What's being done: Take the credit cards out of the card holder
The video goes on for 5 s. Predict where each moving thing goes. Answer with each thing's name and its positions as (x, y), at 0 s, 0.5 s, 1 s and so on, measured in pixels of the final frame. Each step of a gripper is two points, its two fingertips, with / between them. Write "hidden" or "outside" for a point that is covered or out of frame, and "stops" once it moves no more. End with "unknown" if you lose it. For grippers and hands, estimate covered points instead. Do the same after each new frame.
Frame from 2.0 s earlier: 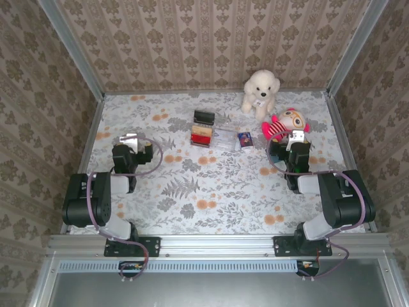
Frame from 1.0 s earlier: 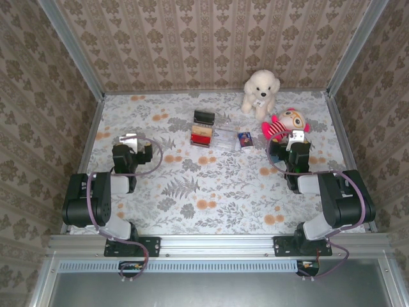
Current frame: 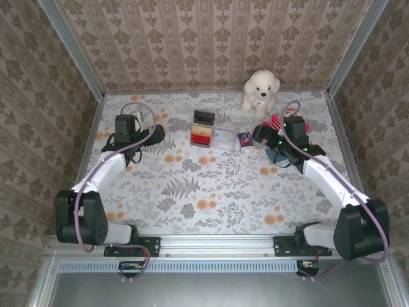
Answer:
teal card holder: (280, 152) (280, 152) (280, 152) (280, 152) (280, 152) (278, 155) (265, 163) (263, 165) (248, 168) (240, 171) (238, 171)
robot's left gripper: (139, 136)/(160, 131) (170, 142)/(188, 138) (170, 145)/(187, 140) (168, 147)/(186, 142) (168, 147)/(186, 141) (170, 148)/(187, 142) (173, 147)/(190, 142) (175, 148)/(192, 142) (183, 160)/(199, 152) (209, 170)/(219, 164) (219, 170)/(226, 165)
robot's right gripper: (256, 133)/(274, 142) (231, 136)/(245, 146) (223, 123)/(236, 131) (233, 123)/(248, 131) (269, 147)/(281, 152) (263, 152)/(276, 157) (252, 155)/(266, 161) (263, 155)/(278, 160) (246, 169)/(261, 174) (240, 166)/(253, 172) (238, 165)/(248, 168)

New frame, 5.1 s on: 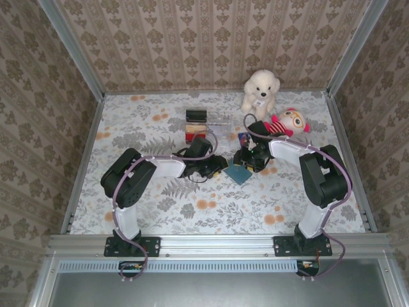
teal card holder: (238, 171) (234, 173) (231, 173) (227, 172) (222, 169) (218, 172) (216, 172) (214, 172) stops
robot's left gripper: (220, 171)/(226, 167) (221, 171)/(226, 166) (214, 176)/(221, 170) (218, 173)/(221, 170) (214, 166)/(215, 166) (211, 168)/(211, 168) (210, 168)/(210, 168) (206, 169)/(207, 168) (205, 168)/(205, 168) (199, 168)/(206, 166) (171, 161)/(188, 151)
robot's right gripper: (236, 164)/(246, 168) (232, 165)/(241, 170) (231, 168)/(240, 174) (228, 170)/(236, 175) (224, 166)/(235, 171) (217, 168)/(226, 171) (215, 170)/(223, 172) (220, 171)/(226, 172) (224, 169)/(229, 170) (225, 171)/(225, 171) (221, 160)/(221, 160)

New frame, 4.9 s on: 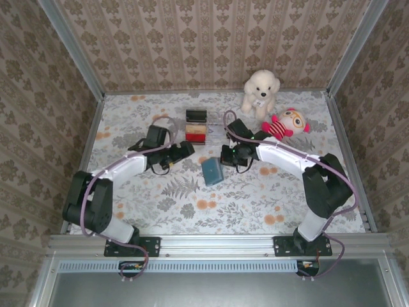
teal card holder: (212, 171) (209, 172) (210, 171) (213, 171) (213, 171) (214, 171) (216, 171) (217, 171) (218, 171) stops
robot's left gripper: (176, 161)/(192, 152) (167, 162)/(182, 150) (179, 169)/(192, 158) (198, 164)/(209, 156) (201, 167)/(211, 160) (201, 168)/(212, 160) (208, 168)/(218, 161) (216, 167)/(225, 161) (222, 166)/(231, 159) (226, 163)/(235, 157) (227, 162)/(235, 158)
robot's right gripper: (223, 163)/(223, 163) (212, 159)/(212, 159) (232, 165)/(232, 165) (239, 170)/(239, 170) (238, 168)/(238, 168) (238, 169)/(238, 169) (237, 169)/(237, 169) (237, 169)/(239, 170) (239, 162)/(246, 166) (241, 161)/(248, 164) (235, 166)/(240, 168)

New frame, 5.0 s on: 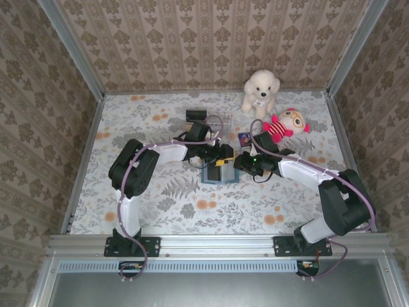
robot's left gripper: (227, 162)/(235, 158) (229, 160)/(233, 157) (224, 158)/(229, 155) (224, 168)/(225, 167) (226, 169)/(226, 169) (209, 166)/(210, 165) (203, 169)/(206, 168) stops
robot's right gripper: (235, 166)/(240, 168) (233, 174)/(235, 174) (233, 175)/(235, 175) (234, 166)/(238, 168) (231, 166)/(232, 167) (220, 166)/(222, 167) (218, 171)/(222, 173) stops

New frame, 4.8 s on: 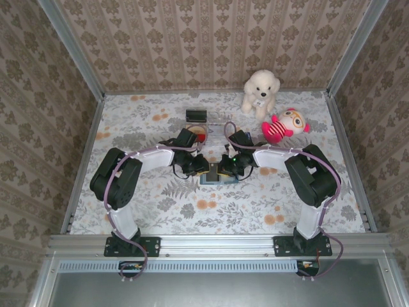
black credit card: (213, 172) (215, 172) (215, 172) (215, 172) (217, 171) (218, 171) (216, 170) (215, 170) (218, 170) (222, 164) (218, 152)
robot's left gripper: (204, 172)/(207, 171) (204, 172)/(207, 171) (208, 169)/(210, 169) (206, 171)/(208, 171) (206, 171)/(209, 170) (205, 170)/(209, 169) (206, 170)/(208, 170) (207, 170)/(207, 170) (206, 170)/(209, 169) (205, 163)/(215, 158) (205, 154)/(214, 147)
robot's right gripper: (218, 173)/(220, 173) (220, 173)/(222, 173) (219, 173)/(223, 174) (219, 174)/(223, 175) (220, 173)/(221, 174) (225, 171)/(225, 171) (222, 171)/(223, 171) (219, 172)/(220, 172) (223, 171)/(223, 171) (230, 167)/(230, 167) (223, 152)/(223, 152)

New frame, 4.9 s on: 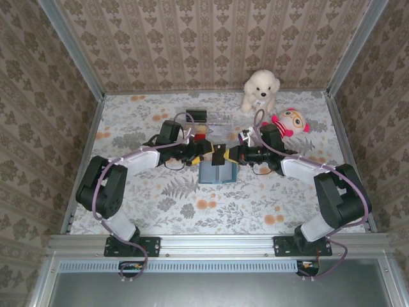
black credit card: (219, 155) (214, 143) (210, 135) (207, 129) (208, 126) (208, 122) (203, 113) (199, 114) (196, 114) stops
robot's left gripper: (203, 158)/(213, 151) (209, 138)/(212, 135) (208, 129)/(208, 129) (203, 122)/(203, 122) (192, 127)/(196, 120) (151, 150)/(165, 136) (146, 156)/(162, 145) (149, 158)/(165, 147) (152, 160)/(169, 149) (154, 161)/(171, 150) (158, 162)/(175, 151)
robot's right gripper: (225, 156)/(225, 156) (219, 141)/(219, 141) (217, 137)/(218, 140) (210, 130)/(211, 133) (211, 130)/(211, 130) (213, 126)/(213, 126) (205, 113)/(205, 113) (201, 112)/(201, 112) (202, 114)/(202, 114) (202, 112)/(202, 112) (204, 117)/(204, 115)

